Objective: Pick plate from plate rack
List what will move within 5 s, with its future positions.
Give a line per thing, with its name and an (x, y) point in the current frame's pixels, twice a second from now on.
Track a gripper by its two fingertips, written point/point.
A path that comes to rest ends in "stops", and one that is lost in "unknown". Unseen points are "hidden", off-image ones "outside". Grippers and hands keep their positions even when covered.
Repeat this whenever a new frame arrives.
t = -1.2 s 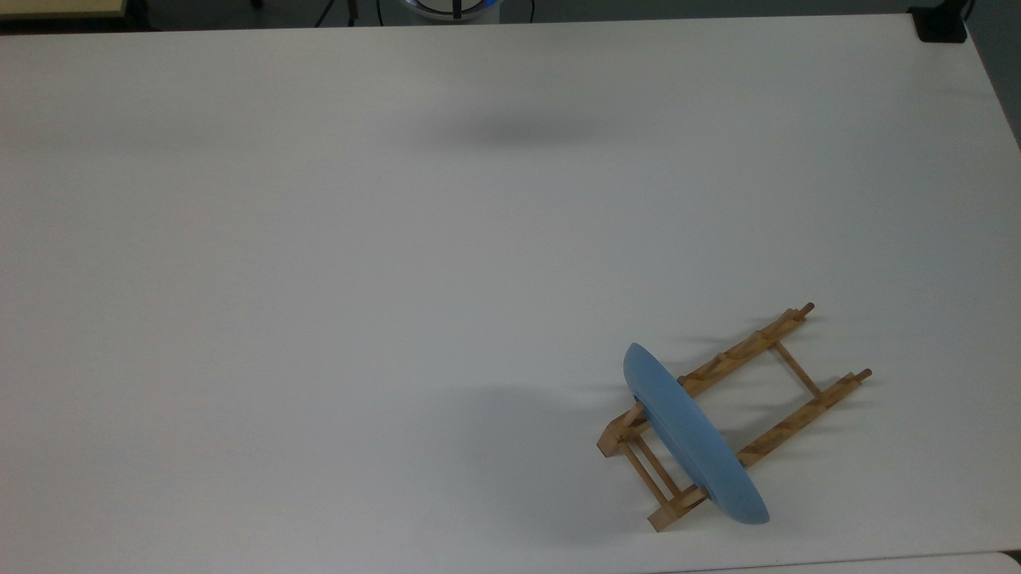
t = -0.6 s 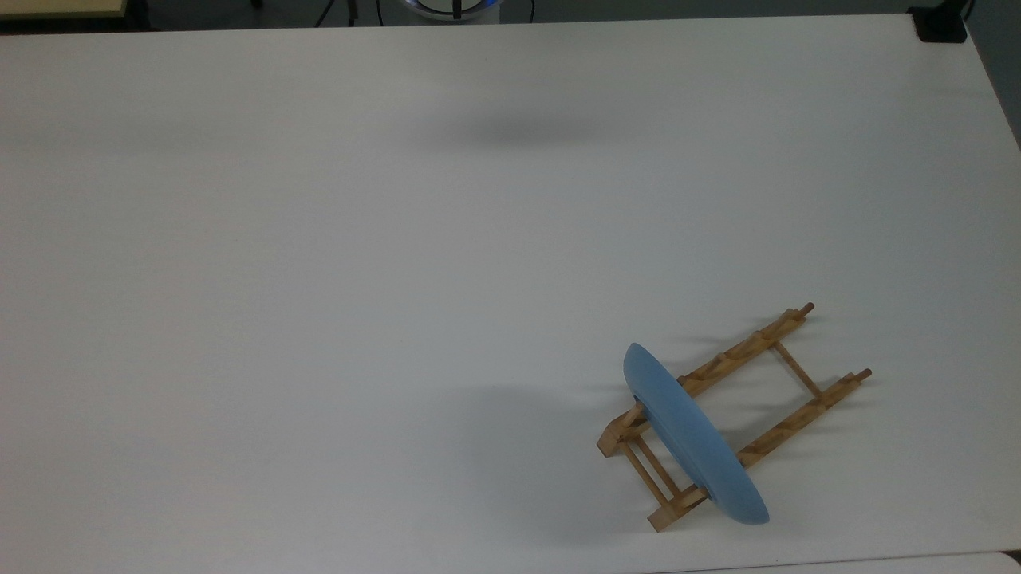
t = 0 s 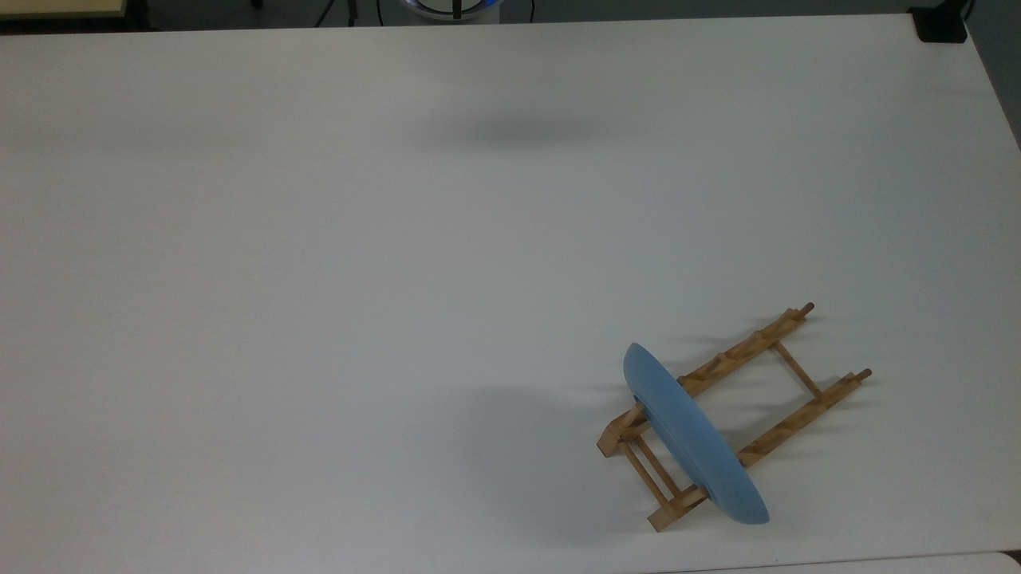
blue plate: (696, 434) (696, 434) (696, 434) (696, 434) (696, 434) (696, 434) (696, 434) (701, 430) (715, 432) (737, 445) (743, 438)
wooden plate rack: (732, 415) (732, 415) (732, 415) (732, 415) (732, 415) (732, 415) (732, 415) (732, 415) (738, 413) (749, 405) (745, 399)
gripper: (361, 14)/(454, 17) (361, 15)/(454, 16) (368, 24)/(459, 18) (435, 116)/(535, 112) (537, 227)/(642, 230) (587, 300)/(690, 312) (606, 340)/(704, 354) (613, 370)/(692, 382) (657, 379)/(691, 384) (664, 386)/(672, 387) (667, 380)/(675, 381)

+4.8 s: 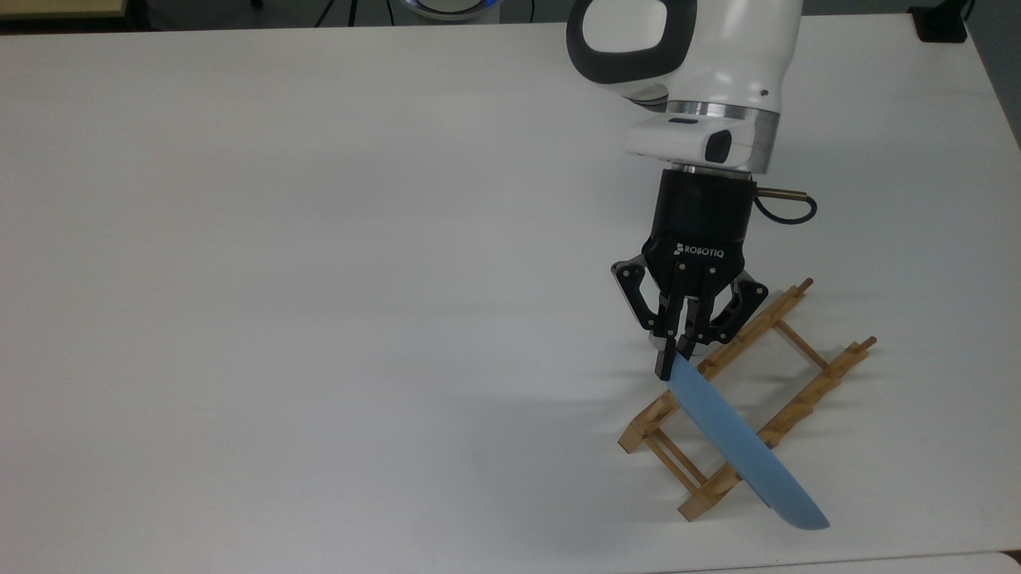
blue plate: (743, 442) (737, 427) (664, 359) (556, 216) (448, 127) (420, 137) (421, 173) (422, 189) stops
gripper: (665, 384)/(673, 385) (651, 363)/(661, 365) (573, 294)/(583, 295) (470, 179)/(478, 179) (365, 120)/(372, 118) (346, 147)/(352, 145) (354, 182)/(359, 180) (346, 203)/(362, 197) (306, 200)/(372, 180) (289, 90)/(368, 88) (323, 32)/(406, 39)

